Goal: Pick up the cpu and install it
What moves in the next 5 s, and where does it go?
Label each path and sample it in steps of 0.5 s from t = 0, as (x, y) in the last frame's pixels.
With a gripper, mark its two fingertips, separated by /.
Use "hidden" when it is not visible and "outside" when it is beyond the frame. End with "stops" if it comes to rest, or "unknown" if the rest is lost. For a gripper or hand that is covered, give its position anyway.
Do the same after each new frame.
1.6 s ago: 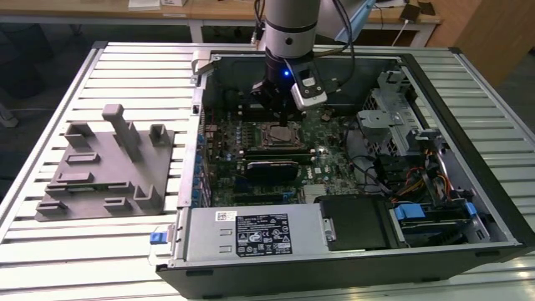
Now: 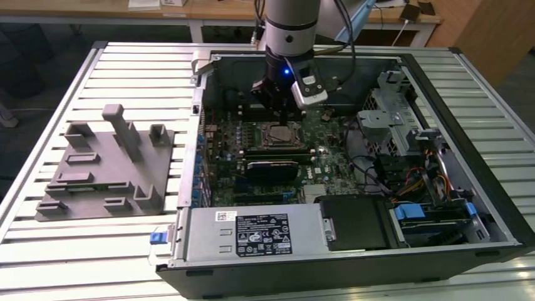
gripper: (283, 126)/(283, 126) (284, 124)/(283, 124) (284, 125)/(283, 125) (284, 127)/(284, 127) (285, 131)/(284, 131) (285, 135)/(285, 135) (286, 139)/(286, 139) stops

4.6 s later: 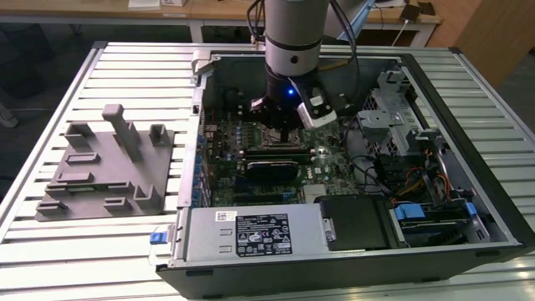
gripper: (284, 142)/(284, 142) (283, 142)/(283, 142) (282, 142)/(282, 142) (280, 143)/(279, 143) (279, 143)/(279, 143) (278, 143)/(277, 143) (277, 143)/(277, 143) (275, 143)/(275, 143) (272, 144)/(272, 144) stops

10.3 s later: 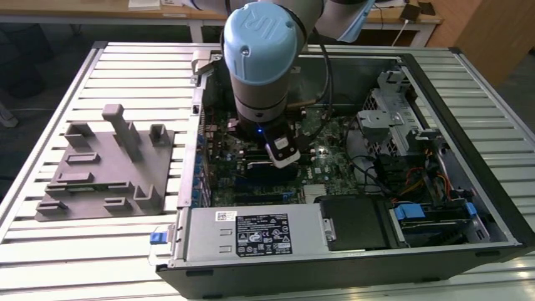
gripper: (262, 147)/(262, 147) (262, 147)/(262, 147) (262, 147)/(262, 147) (262, 147)/(262, 147) (262, 143)/(262, 143) (263, 140)/(263, 140) (264, 139)/(264, 139) (267, 140)/(266, 140) (272, 140)/(272, 140) (278, 139)/(278, 139) (281, 137)/(281, 137)

